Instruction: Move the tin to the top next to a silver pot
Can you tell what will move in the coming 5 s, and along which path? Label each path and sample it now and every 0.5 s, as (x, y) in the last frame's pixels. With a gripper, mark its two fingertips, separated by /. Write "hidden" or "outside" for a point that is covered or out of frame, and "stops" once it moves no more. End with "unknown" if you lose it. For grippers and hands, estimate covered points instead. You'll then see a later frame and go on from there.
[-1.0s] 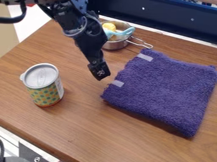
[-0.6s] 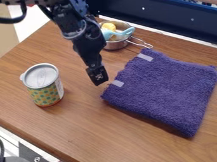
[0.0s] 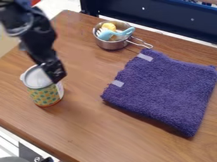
patterned tin can: (43, 85) (43, 85) (43, 85) (49, 81) (58, 76) (67, 70) (82, 62) (89, 55) (90, 52) stops
black robot gripper: (55, 83)/(49, 74) (30, 96)/(19, 86) (29, 100)/(9, 90) (37, 98)/(14, 89) (52, 93)/(28, 85) (66, 88)/(43, 81) (85, 79)/(61, 73) (93, 71)/(69, 65) (96, 69)/(72, 62) (101, 72)/(77, 63) (105, 75)/(82, 64)

